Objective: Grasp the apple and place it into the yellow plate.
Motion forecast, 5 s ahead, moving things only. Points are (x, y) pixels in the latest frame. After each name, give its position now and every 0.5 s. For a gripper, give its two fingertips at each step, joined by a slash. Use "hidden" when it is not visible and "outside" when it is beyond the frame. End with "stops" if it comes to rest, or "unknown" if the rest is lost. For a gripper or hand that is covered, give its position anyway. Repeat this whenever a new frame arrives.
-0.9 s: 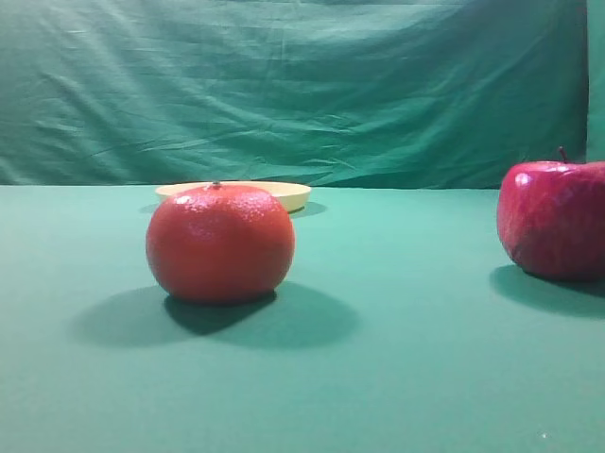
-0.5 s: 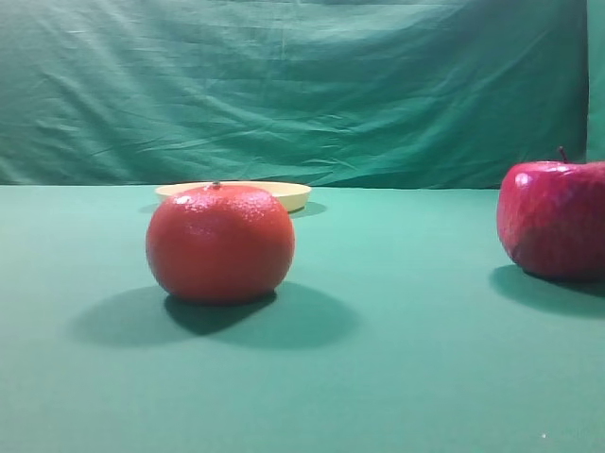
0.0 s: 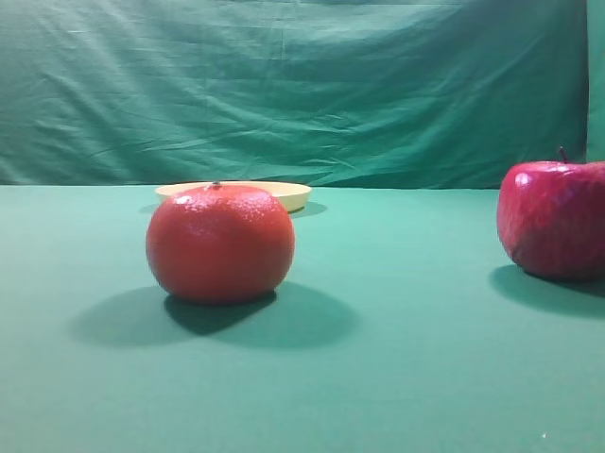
red apple: (561, 221) (561, 221) (561, 221) (561, 221) (561, 221) (561, 221) (561, 221) (565, 218) (451, 55) (304, 51) (266, 88)
black robot gripper: outside outside outside outside outside outside (534, 110)/(603, 99) (515, 217)/(603, 201) (405, 66)/(496, 58) (263, 60)/(341, 57) (228, 95)/(300, 90)

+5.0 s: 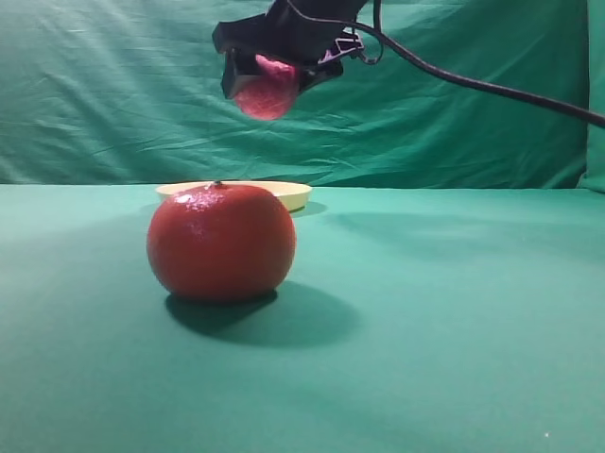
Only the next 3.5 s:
red apple: (266, 88) (255, 170) (237, 169) (225, 168) (231, 168) (238, 168) stops
black robot gripper: (228, 95)/(300, 90) (217, 59)/(289, 58) outside outside outside outside outside outside

